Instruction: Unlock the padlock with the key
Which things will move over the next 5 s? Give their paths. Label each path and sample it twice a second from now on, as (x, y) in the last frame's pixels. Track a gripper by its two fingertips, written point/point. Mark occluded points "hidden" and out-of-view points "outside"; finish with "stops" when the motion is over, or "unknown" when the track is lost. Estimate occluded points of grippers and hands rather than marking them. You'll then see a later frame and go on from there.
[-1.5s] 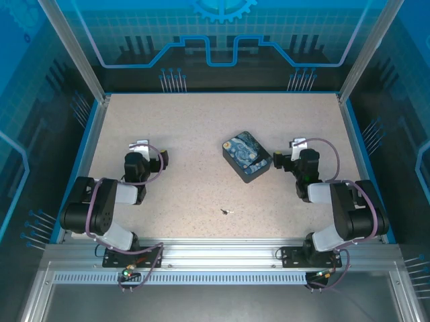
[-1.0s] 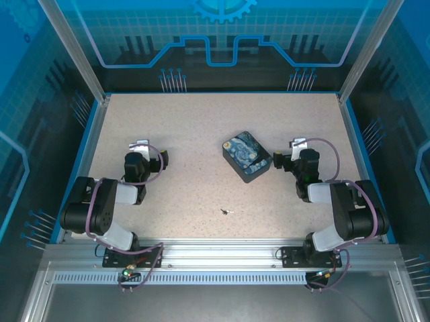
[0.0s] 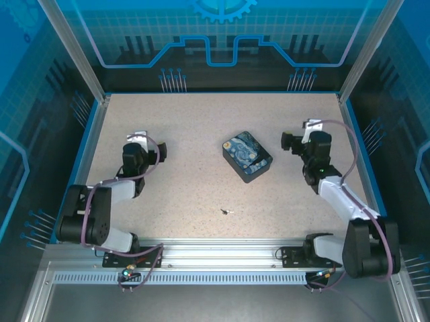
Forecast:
Starry Night tin box: (247, 157) (241, 157) (234, 157) (226, 157) (217, 158) (214, 158) (220, 161) (230, 165) stops
small blue padlock: hidden hidden hidden hidden (228, 168) (228, 168) (230, 174) (232, 182) stops
robot's left gripper: (137, 145)/(160, 144) (137, 131)/(159, 123) (156, 147)/(175, 136) (160, 140)/(178, 128) (165, 144)/(182, 131) (184, 128)/(201, 116) (217, 135)/(235, 126) (231, 137)/(249, 128) (197, 156)/(216, 146) (203, 161)/(220, 150) (208, 156)/(224, 146)
robot's right gripper: (288, 133)/(313, 135) (278, 143)/(298, 151) (251, 152)/(271, 157) (213, 166)/(232, 169) (225, 134)/(244, 138) (234, 132)/(252, 139) (256, 138)/(274, 147) (262, 150)/(279, 161) (248, 157)/(266, 166) (234, 160)/(254, 167) (235, 159)/(254, 167)

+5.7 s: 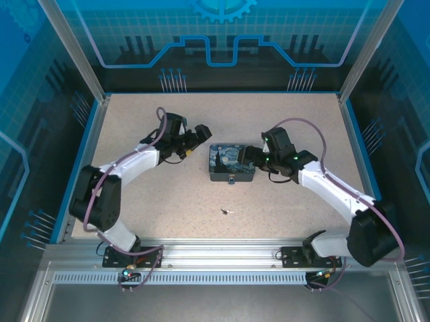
robot's left gripper: (194, 148)/(210, 136) (184, 160)/(200, 147) (171, 163)/(186, 149) (169, 163)/(184, 149) (170, 163)/(185, 149) (170, 164)/(185, 149) (177, 166)/(190, 152) (199, 173)/(213, 160) (209, 168)/(223, 155) stops
robot's right gripper: (241, 157)/(261, 163) (227, 200)/(237, 194) (221, 211)/(226, 204) (222, 213)/(227, 206) (226, 217)/(230, 211) (225, 212)/(226, 211) (230, 200)/(230, 200) (237, 197)/(237, 197) (252, 204)/(267, 205) (259, 205)/(270, 207) (254, 210)/(265, 211)

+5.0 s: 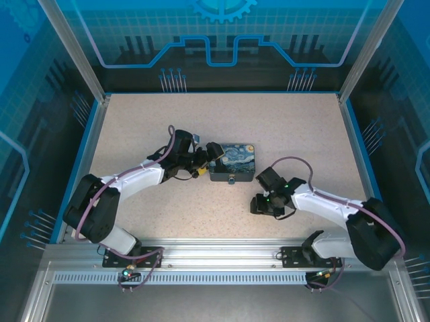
small keys on a ring: hidden hidden hidden (253, 214) hidden hidden hidden hidden (254, 199) (249, 186) (244, 174)
robot's left gripper: (208, 167)/(223, 154) (207, 168)/(221, 155) (206, 169)/(221, 156) (206, 169)/(221, 156) (206, 169)/(221, 156) (206, 169)/(221, 156) (205, 169)/(220, 156) (205, 169)/(220, 156) (207, 167)/(221, 154) (227, 165)/(238, 155) (238, 169)/(242, 163)
robot's right gripper: (254, 210)/(265, 211) (244, 199)/(253, 199) (252, 209)/(261, 209) (255, 209)/(255, 209) (252, 212)/(264, 211) (253, 215)/(265, 213) (254, 214)/(261, 212) (255, 211)/(256, 211) (258, 204)/(259, 204) (251, 188)/(252, 188) (247, 179)/(248, 179)

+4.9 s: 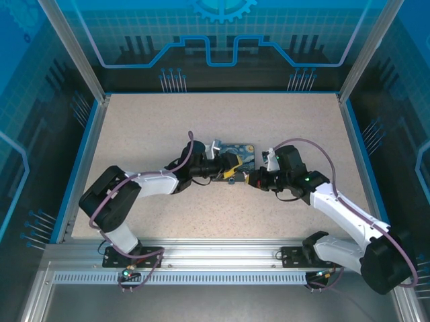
small keys on a ring: (245, 175) (244, 172) (244, 171) (245, 170) (243, 155) (235, 140) (230, 135) (228, 135) stops
robot's left gripper: (236, 169)/(242, 163) (241, 168)/(244, 164) (244, 169)/(246, 166) (245, 167)/(245, 167) (241, 154)/(241, 154) (232, 133)/(232, 133) (224, 127)/(224, 127) stops
robot's right gripper: (247, 180)/(248, 180) (246, 176)/(246, 176) (245, 176)/(246, 176) (245, 172)/(252, 176) (258, 150)/(267, 161) (247, 131)/(252, 141) (237, 131)/(239, 136) (230, 129)/(232, 134) (228, 131)/(229, 134) stops

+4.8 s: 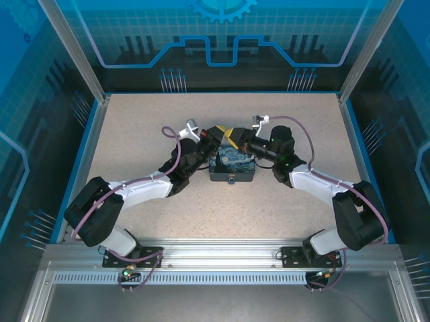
small keys on a ring: (226, 134) (226, 134) (226, 134) (226, 135) (227, 137) (228, 138) (232, 141) (239, 147) (257, 159) (259, 163) (247, 162)
robot's left gripper: (223, 129)/(223, 129) (223, 129)/(223, 129) (223, 129)/(223, 129) (223, 130)/(223, 130) (222, 129)/(222, 129) (225, 132)/(225, 132) (227, 132)/(227, 131) (197, 129)/(207, 116) (191, 142)/(209, 137) (200, 179)/(219, 178) (201, 182)/(219, 181)
robot's right gripper: (226, 133)/(227, 136) (226, 134)/(227, 137) (226, 134)/(227, 136) (227, 135)/(227, 136) (228, 135)/(228, 135) (231, 139)/(231, 139) (232, 140)/(232, 140) (242, 148)/(242, 148) (261, 159)/(262, 160) (261, 164)/(261, 165) (248, 158)/(248, 158)

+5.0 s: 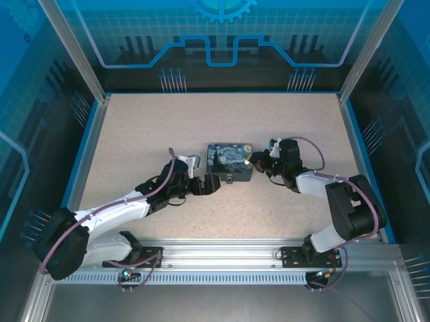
robot's left gripper: (201, 182)/(219, 181) (208, 189)/(227, 192) (215, 188)/(234, 194) (223, 177)/(241, 184) (232, 175)/(248, 178) (231, 173)/(245, 172) (234, 176)/(246, 175) (233, 173)/(245, 171) (233, 174)/(242, 171) (232, 174)/(239, 171) (232, 174)/(237, 172)

